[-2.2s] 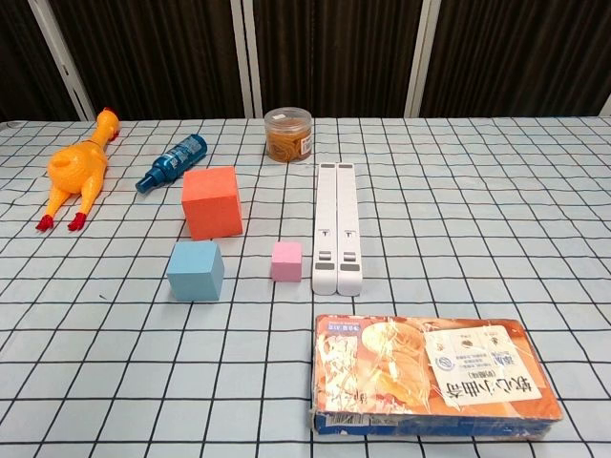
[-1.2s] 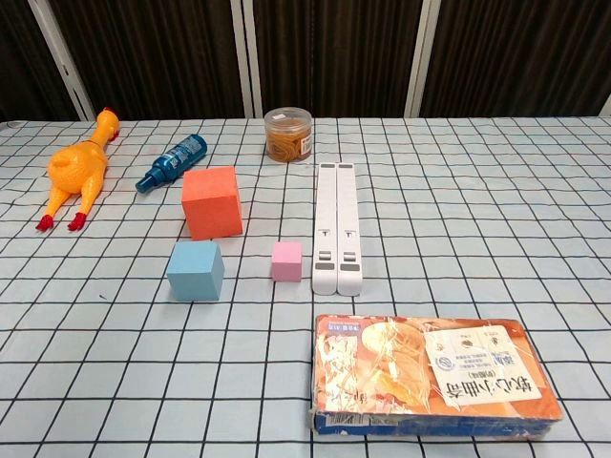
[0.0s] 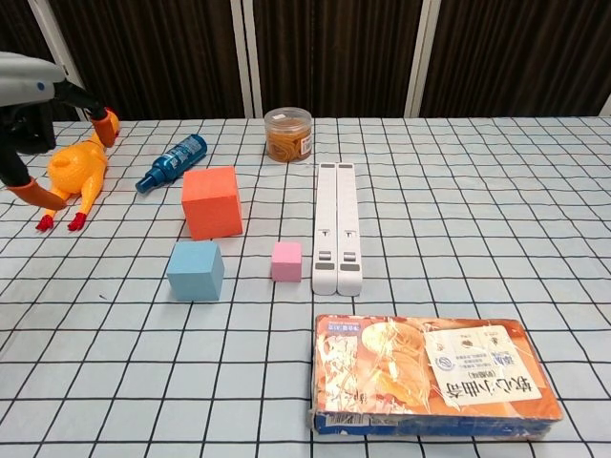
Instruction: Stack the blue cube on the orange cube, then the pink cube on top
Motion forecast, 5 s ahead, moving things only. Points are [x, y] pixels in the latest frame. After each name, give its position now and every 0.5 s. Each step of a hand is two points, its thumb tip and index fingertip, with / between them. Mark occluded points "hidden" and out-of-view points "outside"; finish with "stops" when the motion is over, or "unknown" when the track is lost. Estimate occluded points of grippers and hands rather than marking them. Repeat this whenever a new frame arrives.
blue cube: [196, 271] [196, 271] [196, 271] [196, 271] [196, 271] [196, 271] [196, 271] [196, 270] [197, 262] [179, 207] [152, 140]
robot hand: [63, 205]/[110, 144] [132, 255]/[179, 187] [152, 282]/[190, 220] [172, 291]/[204, 234] [175, 293]/[204, 237] [174, 291]/[196, 235] [177, 289]/[193, 233] [183, 287]/[197, 235] [188, 281]/[199, 232] [172, 226]/[176, 176] [148, 156]/[144, 107]

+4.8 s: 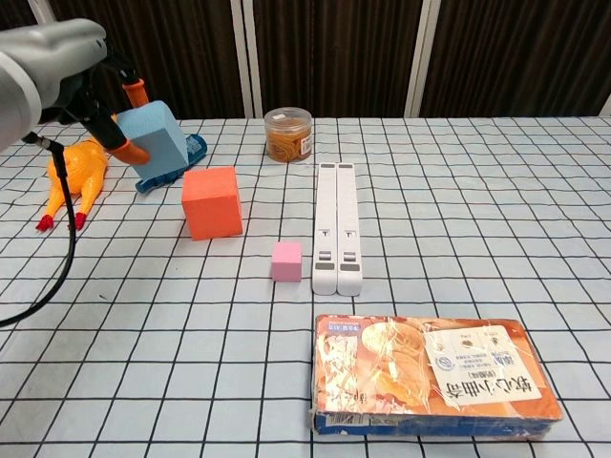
blue cube: [151, 140] [153, 138] [158, 135] [170, 147] [180, 151] [183, 153] [189, 158] stops
robot hand: [147, 158]/[142, 107] [149, 154]/[147, 107] [154, 149]/[157, 104] [164, 159]/[169, 117] [175, 163]/[178, 123] [179, 165]/[181, 126] [184, 170]/[187, 131] [190, 174]/[194, 135] stops

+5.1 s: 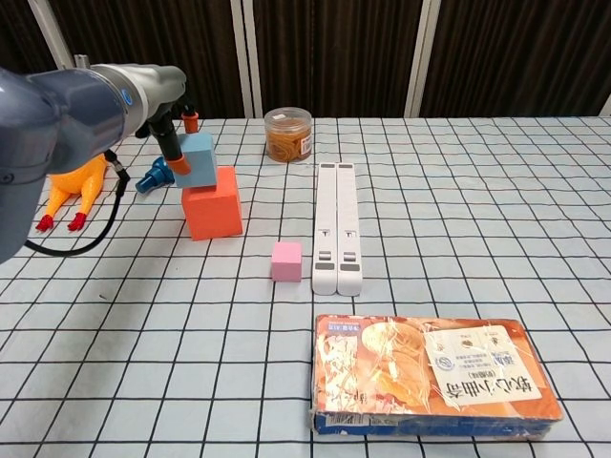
robot hand: [188, 171]/[192, 134] [190, 168]/[196, 134] [193, 169]/[199, 133] [191, 168]/[199, 132] [194, 171]/[202, 136] [197, 171]/[206, 136] [199, 167]/[209, 133] [185, 163]/[196, 128] [185, 155]/[197, 118] [223, 197]/[253, 145] [230, 262]/[261, 203]

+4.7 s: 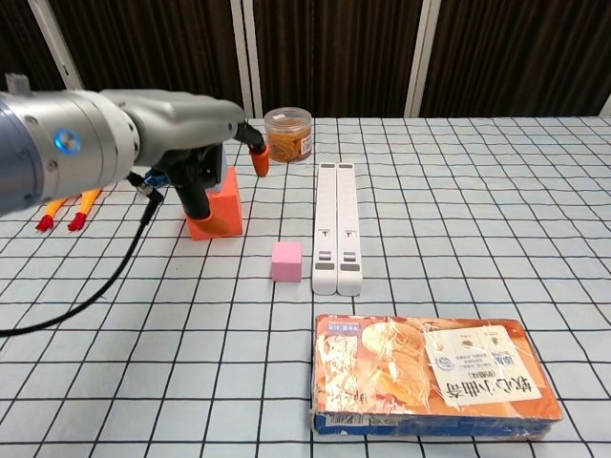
pink cube: [286, 261] [286, 261] [286, 261] [286, 261] [286, 261] [286, 261] [286, 261] [286, 260] [285, 231] [265, 174] [199, 116]
robot hand: [225, 229]/[262, 175] [233, 283]/[261, 221] [259, 280]/[278, 228] [273, 277]/[289, 233] [278, 276]/[291, 238] [278, 275]/[289, 241] [277, 274]/[287, 242] [276, 273]/[287, 242] [275, 242]/[285, 211] [254, 184]/[265, 152] [187, 124]/[200, 94]

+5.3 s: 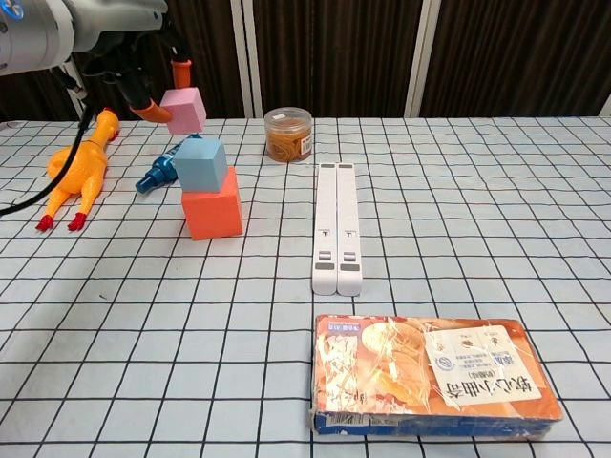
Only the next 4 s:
pink cube: [183, 111] [167, 106] [176, 119] [186, 127] [193, 135] stops
robot hand: [170, 117]/[182, 90] [155, 112]/[167, 85] [163, 124]/[176, 99] [174, 131]/[186, 107] [181, 136]/[193, 114] [165, 116]/[183, 85] [125, 91]/[154, 45] [30, 75]/[76, 0] outside

